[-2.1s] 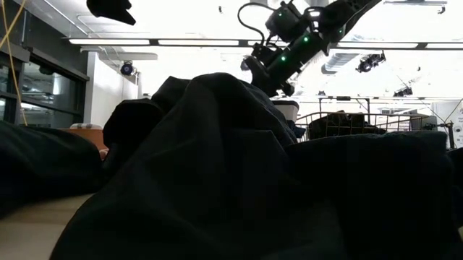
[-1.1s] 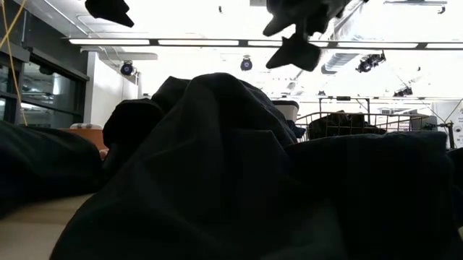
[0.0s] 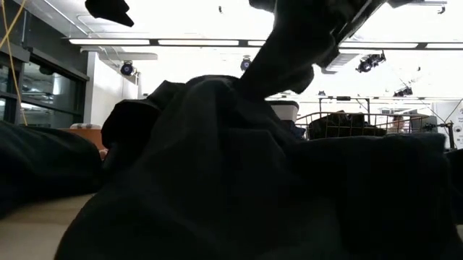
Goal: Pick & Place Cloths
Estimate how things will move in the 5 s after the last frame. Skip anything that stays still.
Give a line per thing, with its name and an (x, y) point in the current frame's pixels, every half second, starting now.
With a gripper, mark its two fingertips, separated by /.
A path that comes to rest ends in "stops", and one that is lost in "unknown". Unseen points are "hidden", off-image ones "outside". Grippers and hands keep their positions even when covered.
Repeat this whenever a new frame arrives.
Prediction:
large black garment: (256, 181) (258, 181) (258, 181) (258, 181) (258, 180) (252, 158) (242, 70) (302, 22) (311, 39) (329, 53) (343, 71)
robot's right gripper: (242, 88)/(241, 99) outside outside (236, 40)/(228, 65) (235, 87)/(229, 98) (232, 50)/(232, 51) outside outside outside outside (332, 16)/(332, 16)

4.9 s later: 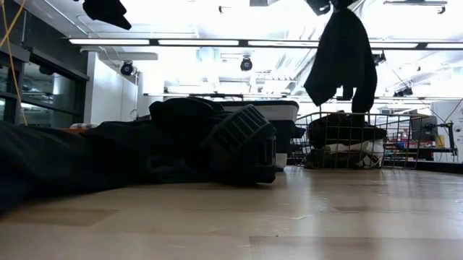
large black garment: (344, 64) (340, 99) (340, 119) (341, 123) (341, 123) (343, 125) (349, 131) (353, 131) stops
robot's left gripper: (130, 28)/(126, 13) (130, 28)/(126, 13) (130, 28)/(126, 13) (129, 29)/(125, 14) (130, 28)/(125, 14) (129, 29)/(125, 15) (129, 29)/(125, 15) (129, 36)/(125, 22) stops
robot's right gripper: (335, 10)/(335, 10) (335, 67)/(336, 67) (366, 101)/(366, 101) (375, 112)/(376, 111) (355, 93)/(370, 92) (321, 112)/(330, 112) (347, 147)/(352, 145) (340, 126)/(351, 123) (319, 88)/(336, 92) (296, 39)/(304, 56) (264, 93)/(265, 102)

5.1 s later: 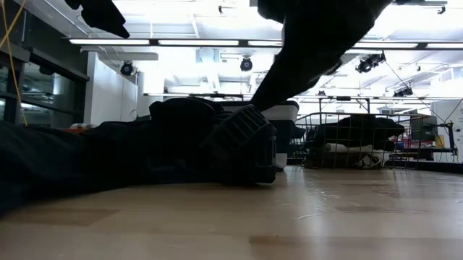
black underwear with lettered waistband: (211, 141) (211, 142) (211, 143) (206, 124) (218, 58) (284, 22) (312, 26) (310, 72) (347, 99) (353, 115) (349, 126)
robot's right gripper: (256, 102)/(256, 109) (244, 112)/(246, 115) (234, 149)/(238, 147) (232, 127)/(232, 127) outside outside outside (304, 39)/(305, 39) (352, 83)/(353, 83) (355, 109)/(356, 109) (341, 141)/(343, 141)

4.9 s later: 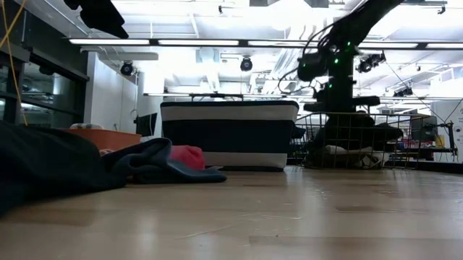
light pink sock: (100, 159) (100, 159) (100, 159) (100, 159) (100, 159) (100, 159) (100, 159) (100, 160) (99, 159) (105, 138) (120, 101)
robot's left gripper: (127, 37)/(124, 23) (127, 37)/(124, 23) (127, 37)/(124, 23) (127, 37)/(124, 23) (117, 49)/(113, 35) (100, 109)/(105, 103) (104, 140)/(103, 144) (98, 153)/(96, 158) (95, 160)/(95, 161) (112, 134)/(112, 134) (123, 83)/(123, 83)
robot's right gripper: (342, 136)/(343, 136) (334, 127)/(344, 126) (325, 90)/(342, 93) (307, 55)/(320, 65) (298, 31)/(308, 47) (297, 20)/(307, 37) (295, 17)/(305, 36) stops

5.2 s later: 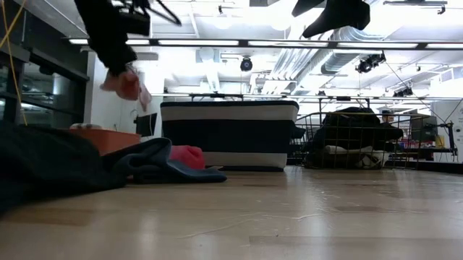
light pink sock: (127, 86) (114, 102) (110, 119) (110, 129) (111, 130) (112, 132) (112, 132) (112, 132) hidden hidden hidden
robot's left gripper: (124, 77)/(124, 77) (103, 92)/(103, 92) (104, 112)/(104, 112) (109, 133)/(109, 133) (108, 131)/(110, 134) (105, 120)/(110, 125) (130, 94)/(131, 89) (134, 92)/(132, 85) (144, 120)/(138, 116) (149, 124)/(144, 122) (159, 133)/(156, 134)

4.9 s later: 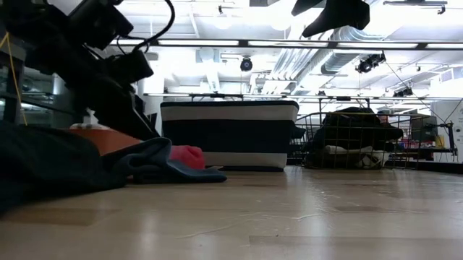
red sock: (182, 159) (182, 159) (185, 158) (181, 146) (166, 95) (151, 43) (133, 62) (115, 113) hidden hidden hidden
robot's left gripper: (157, 131)/(152, 131) (159, 143)/(153, 145) (164, 146)/(161, 147) (162, 141)/(162, 141) (154, 62)/(154, 62) (141, 18)/(141, 18) (119, 51)/(119, 51) (109, 108)/(109, 108) (95, 143)/(95, 143) (95, 150)/(95, 150) (94, 139)/(98, 141)

